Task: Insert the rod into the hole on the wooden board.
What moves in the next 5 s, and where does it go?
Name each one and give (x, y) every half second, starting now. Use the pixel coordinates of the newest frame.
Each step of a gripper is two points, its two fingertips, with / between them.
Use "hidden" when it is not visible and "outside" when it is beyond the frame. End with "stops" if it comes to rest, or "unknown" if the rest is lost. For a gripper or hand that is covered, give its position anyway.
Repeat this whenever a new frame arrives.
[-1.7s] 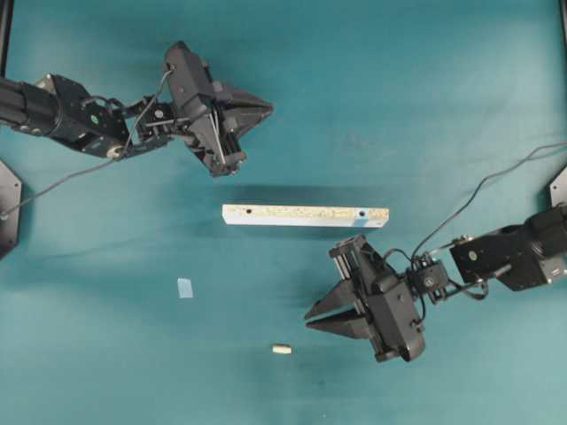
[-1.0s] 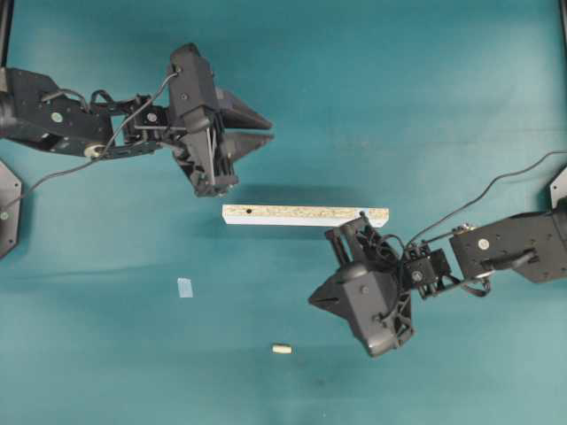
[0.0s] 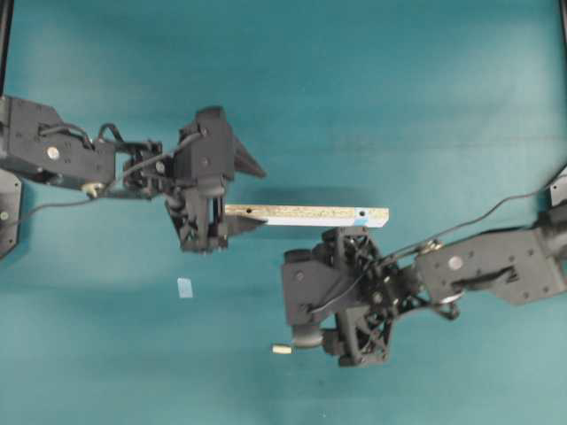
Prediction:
robot's left gripper: (259, 170)/(262, 229) (257, 187)/(258, 243) stops
robot's right gripper: (304, 341)/(302, 279) (283, 355)/(284, 293) (272, 356)/(275, 295) (257, 366)/(266, 306) (258, 372)/(266, 314) (256, 374)/(264, 316) (256, 370)/(263, 320) (258, 359)/(262, 330) (258, 358)/(261, 331) (259, 352)/(261, 339) (259, 348)/(260, 342)

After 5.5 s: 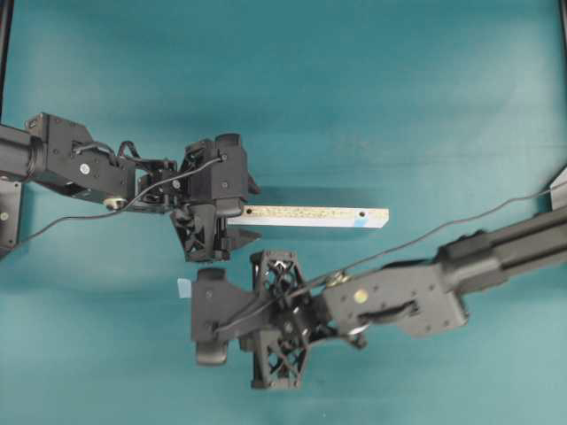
robot's left gripper: (253, 184)/(255, 239) (253, 184)/(255, 239) (253, 184)/(255, 239) (250, 180)/(252, 233) (250, 184)/(252, 226) (251, 189)/(252, 228) (251, 197)/(252, 224) (251, 202)/(252, 221) stops
robot's right gripper: (228, 334)/(229, 327) (236, 310)/(236, 302) (264, 273)/(265, 265) (314, 234)/(314, 227) (331, 204)/(331, 197) (340, 198)/(340, 191) (344, 197)/(344, 191) (353, 197)/(353, 191) (354, 194)/(354, 187) (360, 198)/(360, 192) (358, 203)/(358, 197)

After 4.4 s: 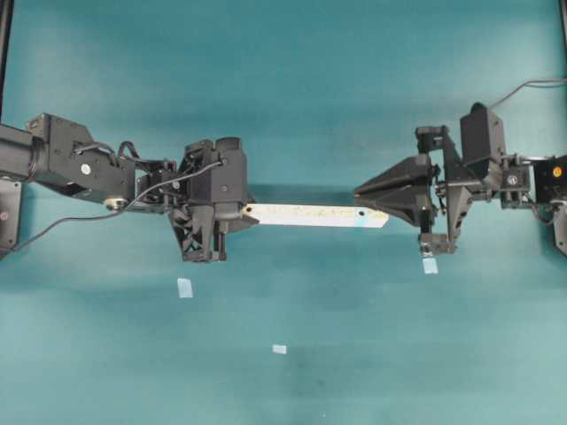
robot's right gripper: (359, 197)/(359, 191) (359, 203)/(358, 197) (356, 204)/(356, 198) (351, 209)/(351, 203) (353, 210)/(353, 204) (356, 210)/(356, 204) (359, 218)/(359, 212) (371, 220)/(371, 214) (365, 222)/(365, 216) stops

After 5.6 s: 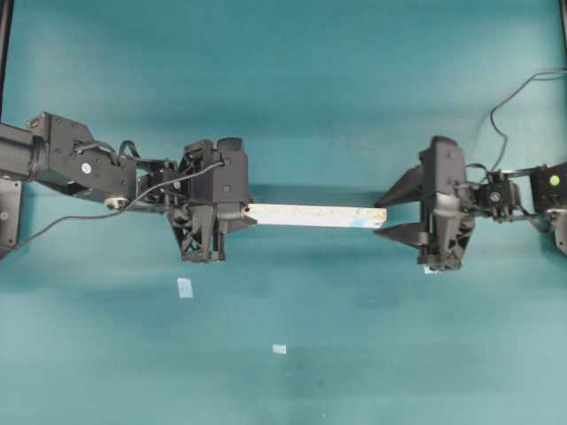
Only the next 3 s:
robot's left gripper: (249, 204)/(249, 221) (248, 204)/(249, 222) (245, 189)/(245, 239) (245, 185)/(245, 236) (230, 180)/(229, 233) (212, 177)/(211, 231) (197, 177)/(196, 230)
robot's right gripper: (371, 239)/(372, 203) (376, 229)/(377, 192) (376, 227)/(377, 190) (380, 226)/(380, 188) (407, 221)/(406, 182) (441, 217)/(439, 179) (454, 211)/(453, 172)

